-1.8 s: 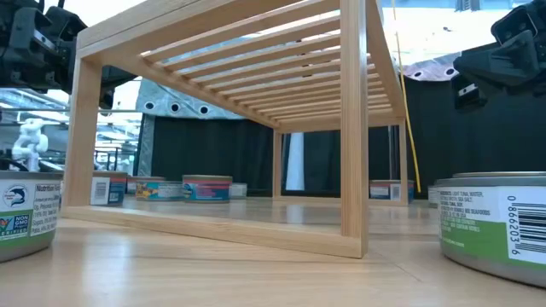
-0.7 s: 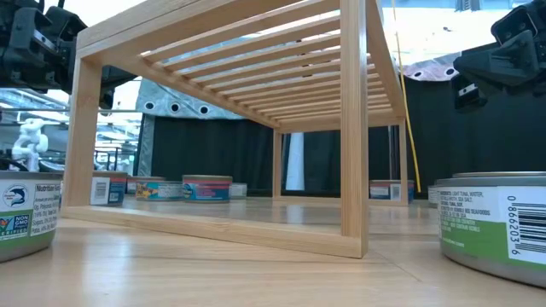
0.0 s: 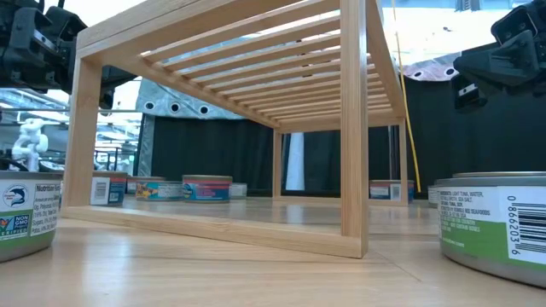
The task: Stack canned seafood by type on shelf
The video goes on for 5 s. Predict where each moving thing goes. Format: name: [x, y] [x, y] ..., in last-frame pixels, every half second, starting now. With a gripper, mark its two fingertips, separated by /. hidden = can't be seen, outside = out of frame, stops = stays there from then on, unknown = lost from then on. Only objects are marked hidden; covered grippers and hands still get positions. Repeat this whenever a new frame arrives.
right gripper: [459, 107]/[455, 64] [459, 107]/[455, 64] [459, 107]/[455, 64] [459, 107]/[455, 64] [459, 107]/[455, 64] [459, 107]/[455, 64] [458, 105]/[455, 63] [457, 103]/[454, 62] outside outside [459, 48]/[486, 58]

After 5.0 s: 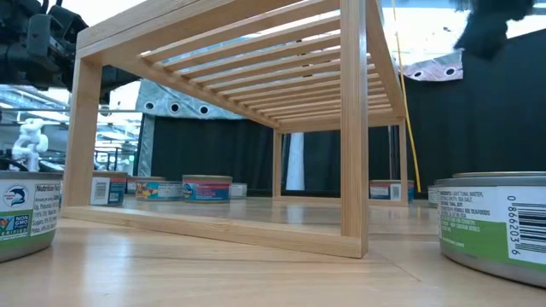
blue and pink seafood can: [510, 206] [510, 206] [510, 206] [510, 206] [510, 206] [515, 195] [525, 173] [532, 175] [538, 176] [539, 176] [525, 177]
right gripper: [459, 48]/[486, 58] [468, 65]/[497, 79] [478, 83]/[508, 101] [489, 101]/[527, 122] [496, 115]/[544, 141] [499, 119]/[544, 151] [510, 121]/[544, 153] outside outside outside outside

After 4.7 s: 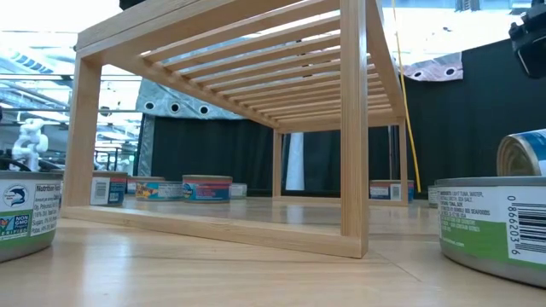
blue and pink seafood can: [539, 176] [515, 178] [497, 180] [484, 181] [476, 181] [473, 182] [480, 173] [514, 123] hidden hidden hidden
right gripper: outside outside outside outside [490, 135]/[526, 142] [472, 146]/[487, 155] [501, 153]/[471, 163] [539, 107]/[521, 104] outside outside outside

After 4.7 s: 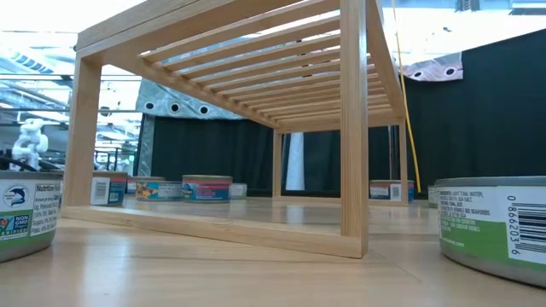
blue and pink seafood can: hidden hidden hidden hidden hidden [246, 21] [242, 25] [237, 31] stops

